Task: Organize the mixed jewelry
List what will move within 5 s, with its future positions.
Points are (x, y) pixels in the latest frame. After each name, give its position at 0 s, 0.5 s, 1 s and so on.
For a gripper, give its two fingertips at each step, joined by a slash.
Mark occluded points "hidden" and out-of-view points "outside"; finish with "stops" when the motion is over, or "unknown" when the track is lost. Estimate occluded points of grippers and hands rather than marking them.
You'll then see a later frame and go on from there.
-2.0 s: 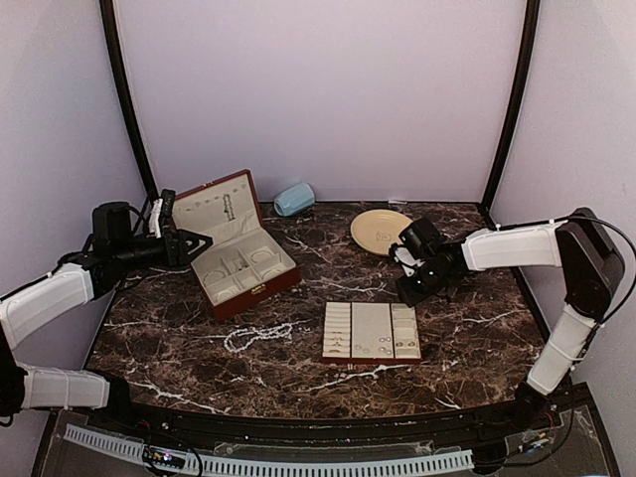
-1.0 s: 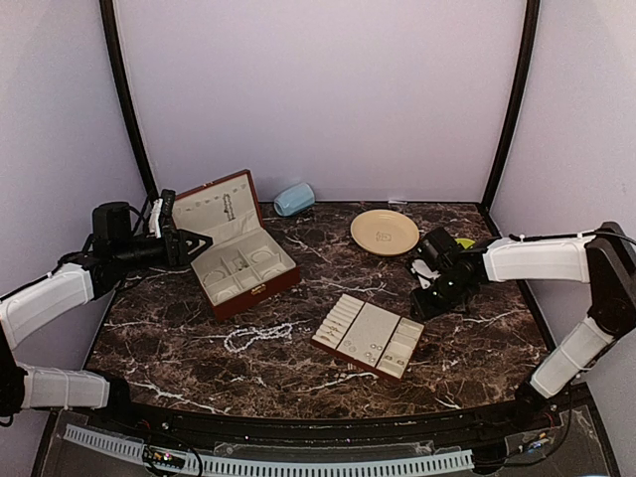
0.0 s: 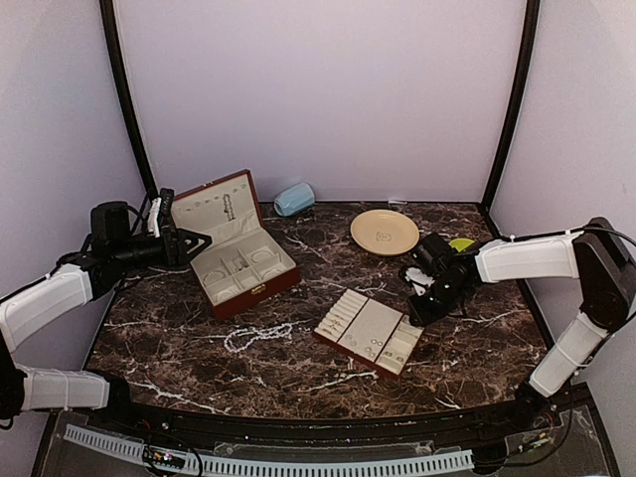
cream-lined jewelry tray: (369, 333) (372, 322) (376, 310) (377, 308) (377, 308) (377, 308) (377, 308) (373, 309) (369, 311) stops
robot's left gripper: (198, 240)/(210, 240) (198, 240)/(210, 240) (198, 240)/(210, 240) (185, 229)/(200, 229) (183, 231)/(198, 231) (182, 231)/(198, 231) (182, 231)/(197, 230) (181, 230)/(197, 230) (181, 230)/(197, 230) (200, 238)/(215, 243) (266, 297)/(278, 308)
robot's right gripper: (413, 321)/(420, 318) (419, 318)/(422, 317) (412, 321)/(423, 319) (393, 281)/(409, 278) (341, 300)/(356, 294) (337, 310)/(347, 305) (340, 312)/(347, 308) (345, 310)/(345, 310) (340, 303)/(340, 303) (342, 298)/(342, 298) (346, 290)/(346, 290)

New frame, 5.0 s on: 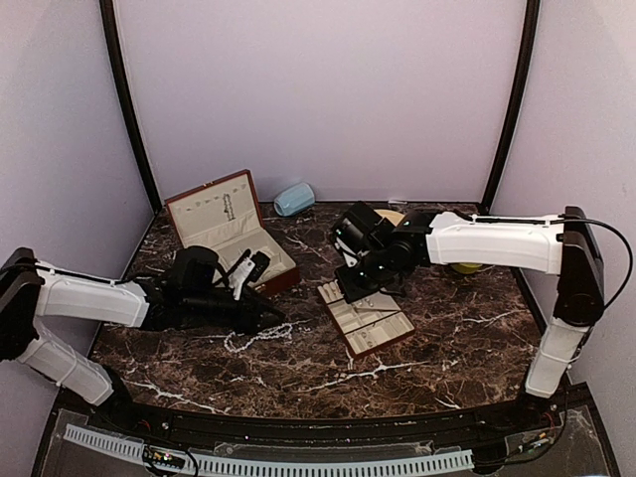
robot's left gripper: (272, 304)/(284, 317) (298, 315)/(304, 331) (302, 319)/(307, 332) (304, 320)/(307, 328) (307, 323)/(310, 328) (308, 323)/(310, 328) (309, 327)/(310, 327) (312, 315)/(313, 317) (305, 314)/(311, 321) (310, 322)/(316, 329) (310, 323)/(315, 330)

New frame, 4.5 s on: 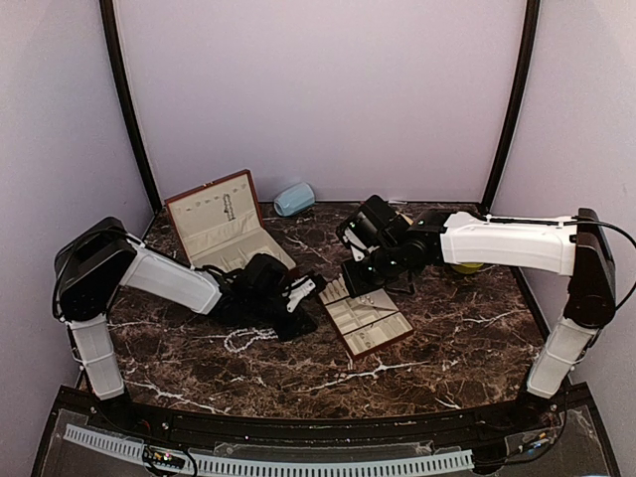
robot's left gripper: (310, 321)/(316, 328) (310, 323)/(315, 330) (311, 325)/(314, 329) (316, 319)/(319, 322) (333, 303)/(335, 306) (332, 302)/(335, 304) (334, 302)/(338, 305) (332, 299)/(340, 307) (314, 276)/(323, 286) (301, 314)/(307, 324) (302, 324)/(306, 336)

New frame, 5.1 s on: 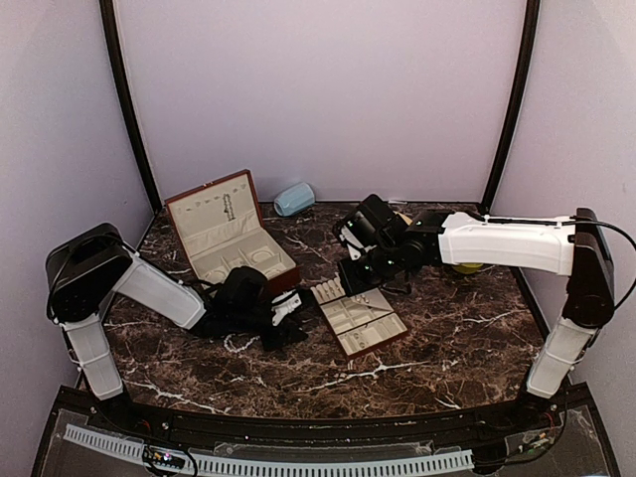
robot's left gripper: (302, 325)/(306, 337) (306, 323)/(311, 335) (302, 333)/(305, 343) (302, 334)/(304, 339) (300, 333)/(301, 335) (320, 302)/(321, 304) (327, 305)/(328, 307) (318, 298)/(324, 308) (300, 288)/(309, 297) (288, 285)/(299, 293) (286, 282)/(298, 290)
robot's right gripper: (343, 284)/(343, 284) (343, 284)/(343, 284) (343, 284)/(343, 284) (342, 283)/(342, 283) (341, 283)/(341, 283) (341, 283)/(341, 283) (340, 284)/(340, 284) (339, 285)/(339, 285) (336, 288)/(336, 288) (325, 301)/(325, 301) (314, 305)/(331, 298)

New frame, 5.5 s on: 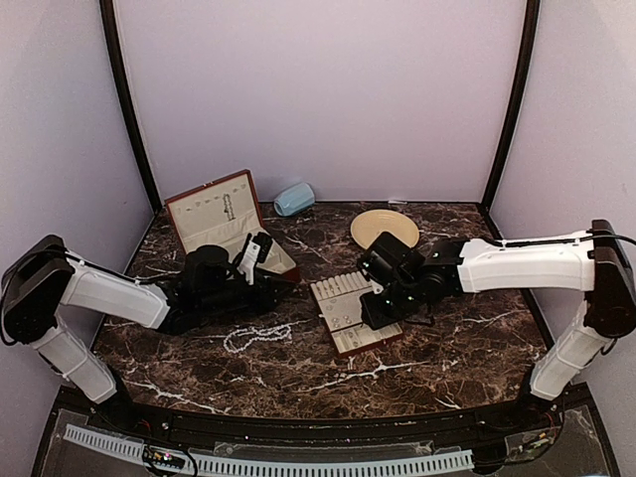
robot's left gripper: (281, 278)/(294, 285) (276, 281)/(289, 288) (276, 282)/(289, 289) (276, 282)/(288, 289) (276, 282)/(288, 289) (279, 287)/(290, 295) (260, 297)/(271, 305) (253, 297)/(267, 306) (240, 295)/(258, 302) (232, 288)/(250, 292) (230, 276)/(248, 281)
robot's right gripper: (363, 318)/(376, 314) (372, 333)/(383, 329) (378, 335)/(385, 332) (381, 333)/(383, 333) (380, 328)/(381, 328) (345, 312)/(345, 312) (290, 337)/(290, 337) (292, 331)/(311, 322) (330, 330)/(356, 320) (352, 418)/(365, 400) outside/(398, 475)

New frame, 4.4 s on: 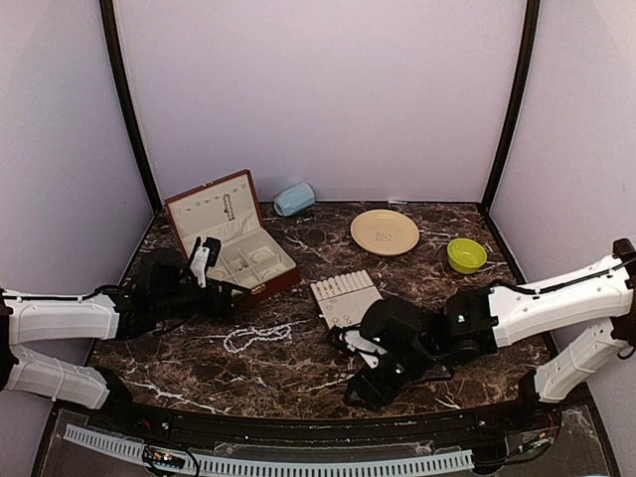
robot's left gripper: (232, 288)/(250, 292) (231, 278)/(248, 283) (227, 275)/(245, 281) (225, 272)/(242, 278) (224, 272)/(242, 278) (225, 272)/(242, 278) (225, 272)/(243, 277) (230, 288)/(244, 293) (232, 296)/(247, 302) (244, 313)/(259, 321) (264, 336)/(278, 344)
robot's right gripper: (346, 403)/(360, 385) outside/(395, 469) outside outside outside outside (360, 399)/(361, 398) (311, 355)/(312, 354) (291, 352)/(292, 352) (292, 356)/(299, 350) (302, 322)/(314, 316)

